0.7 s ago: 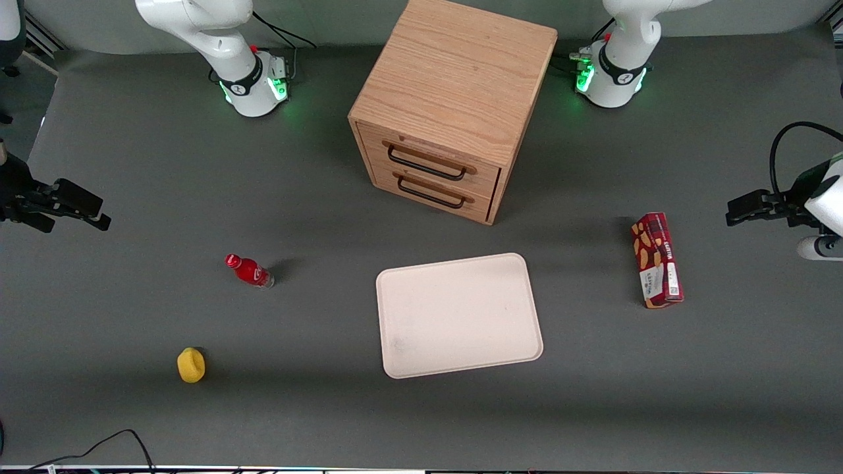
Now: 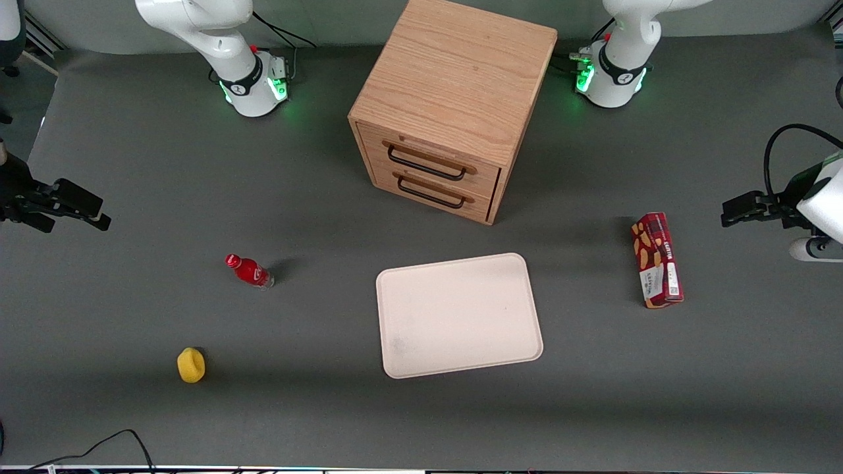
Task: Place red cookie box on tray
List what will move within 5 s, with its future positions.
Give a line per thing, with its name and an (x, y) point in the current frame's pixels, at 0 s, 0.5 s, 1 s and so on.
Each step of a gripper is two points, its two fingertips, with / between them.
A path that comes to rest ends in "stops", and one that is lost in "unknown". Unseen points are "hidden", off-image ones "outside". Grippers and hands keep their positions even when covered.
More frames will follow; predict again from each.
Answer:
red cookie box: (657, 261) (657, 261) (657, 261) (657, 261) (657, 261) (654, 261) (626, 265) (589, 270) (528, 285) (520, 293) (515, 299)
gripper: (724, 222)/(780, 223) (723, 222)/(779, 223) (716, 230)/(769, 231) (672, 260)/(715, 260) (655, 266)/(692, 263) (655, 269)/(671, 268) (661, 274)/(664, 274) (595, 280)/(598, 280) (532, 297)/(535, 296) (519, 307)/(522, 306) (516, 311)/(534, 308)

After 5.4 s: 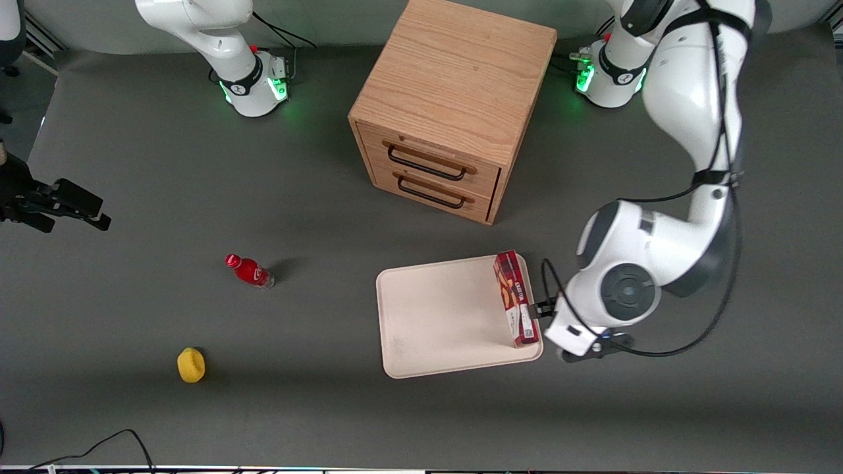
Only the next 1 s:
gripper: (545, 309)/(585, 299) (639, 280)/(687, 276) (703, 227)/(753, 224)

